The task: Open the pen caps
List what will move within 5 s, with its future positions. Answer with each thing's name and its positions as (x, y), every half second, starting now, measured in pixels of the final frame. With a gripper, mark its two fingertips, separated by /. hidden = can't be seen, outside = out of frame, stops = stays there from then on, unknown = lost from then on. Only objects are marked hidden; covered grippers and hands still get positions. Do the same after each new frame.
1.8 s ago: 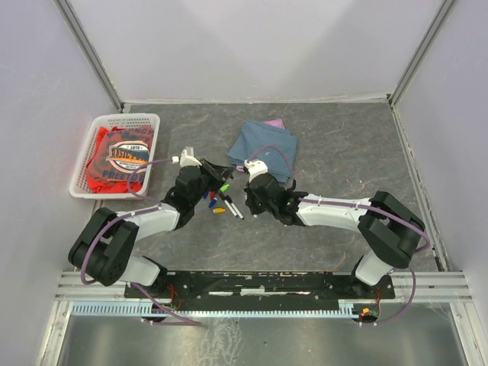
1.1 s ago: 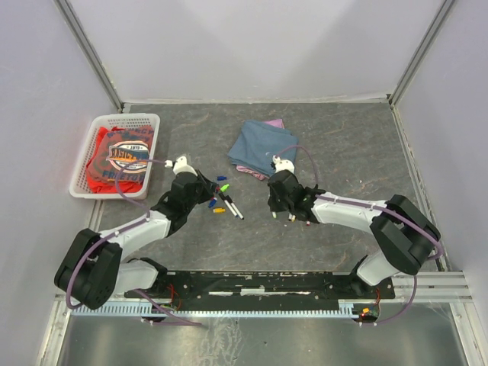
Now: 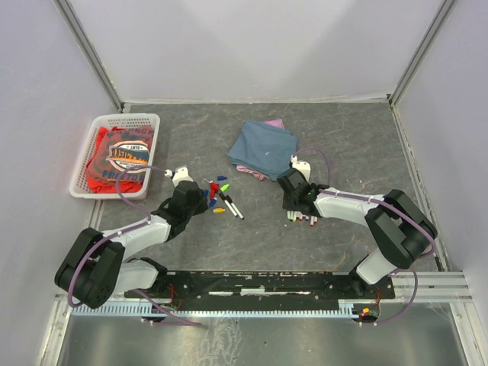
robot's left gripper: (202, 200)/(205, 199) (201, 201)/(206, 200) (202, 201)/(207, 200) (202, 196)/(207, 194) (202, 195)/(207, 193) (203, 195)/(207, 193) (204, 194)/(210, 192) (212, 193)/(220, 191) (224, 194)/(233, 191) (232, 194)/(240, 190) (235, 195)/(241, 191)
robot's right gripper: (288, 203)/(289, 203) (288, 202)/(292, 202) (268, 200)/(273, 199) (240, 203)/(245, 201) (235, 207)/(240, 205) (234, 207)/(239, 205) (236, 208)/(237, 208) (245, 212)/(245, 212) (243, 210)/(243, 210) (242, 209)/(242, 209) (242, 207)/(242, 207)

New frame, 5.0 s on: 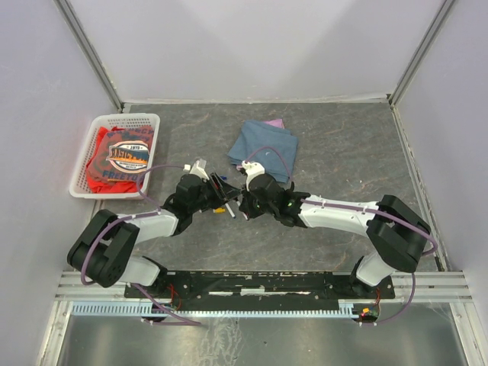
white pen: (242, 210) (242, 210) (243, 209) (245, 208) (245, 207) (249, 197) (256, 202) (269, 210) (278, 209) (284, 208) (285, 208)
black pen cap: (236, 199) (237, 198) (238, 198) (240, 197) (242, 195) (245, 185) (242, 180) (222, 177) (210, 188) hidden hidden
robot's left gripper: (235, 195)/(241, 192) (238, 194)/(240, 193) (239, 193)/(241, 192) (242, 191)/(243, 190) (243, 192)/(244, 191) (245, 179)/(246, 178) (242, 172)/(243, 171) (223, 174)/(225, 172) (206, 189)/(209, 188) (205, 194)/(207, 194) (205, 197)/(208, 196)
robot's right gripper: (242, 207)/(242, 207) (242, 207)/(242, 207) (242, 207)/(243, 206) (242, 204)/(245, 203) (242, 203)/(242, 203) (246, 192)/(246, 192) (254, 198)/(254, 198) (263, 202)/(263, 202) (277, 203)/(277, 203) (284, 202)/(284, 202) (284, 202)/(286, 202)

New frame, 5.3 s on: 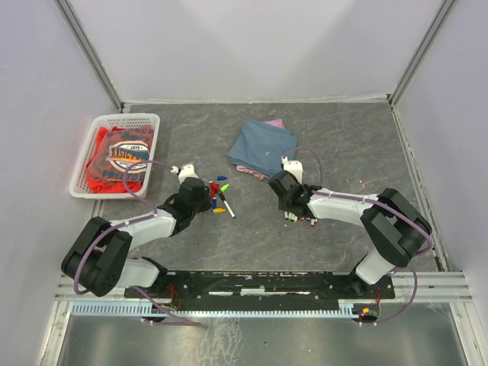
robot's left gripper: (206, 198)/(209, 198) (205, 198)/(210, 197) (203, 196)/(211, 194) (203, 192)/(211, 190) (202, 193)/(211, 191) (201, 193)/(211, 190) (206, 192)/(217, 188) (219, 195)/(229, 191) (224, 195)/(233, 190) (226, 193)/(231, 190) (229, 191)/(229, 190)
robot's right gripper: (284, 202)/(288, 201) (264, 200)/(269, 199) (240, 203)/(245, 201) (231, 208)/(236, 205) (229, 211)/(233, 208) (231, 211)/(231, 211) (239, 215)/(239, 215) (236, 210)/(236, 210) stops

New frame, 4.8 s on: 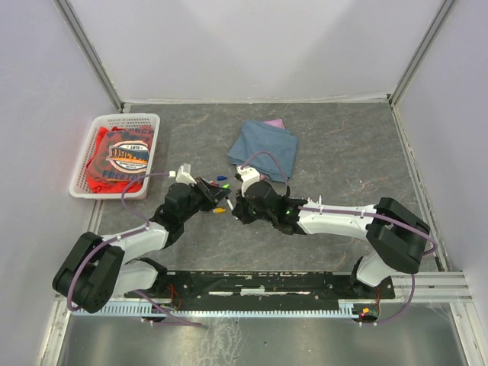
white pen with blue end: (233, 208) (235, 208) (236, 208) (237, 207) (241, 201) (245, 201) (252, 208) (264, 210) (279, 211) (282, 211) (283, 214)
black pen cap: (227, 197) (229, 196) (231, 195) (232, 194) (236, 189) (234, 178) (224, 171) (219, 172) hidden hidden hidden
robot's left gripper: (228, 192)/(229, 191) (230, 189)/(231, 189) (234, 189)/(234, 188) (234, 188)/(234, 188) (235, 183)/(236, 182) (238, 179)/(239, 179) (226, 161)/(226, 160) (218, 181)/(219, 181) (219, 197)/(220, 197) (219, 198)/(225, 197) (217, 190)/(226, 189)
robot's right gripper: (234, 211)/(234, 211) (234, 208)/(237, 207) (230, 204)/(233, 203) (233, 205)/(233, 205) (238, 199)/(238, 199) (239, 197)/(239, 197) (245, 210)/(245, 210) (262, 204)/(262, 204) (278, 208)/(278, 208) (279, 207)/(283, 207) (276, 202)/(282, 200)

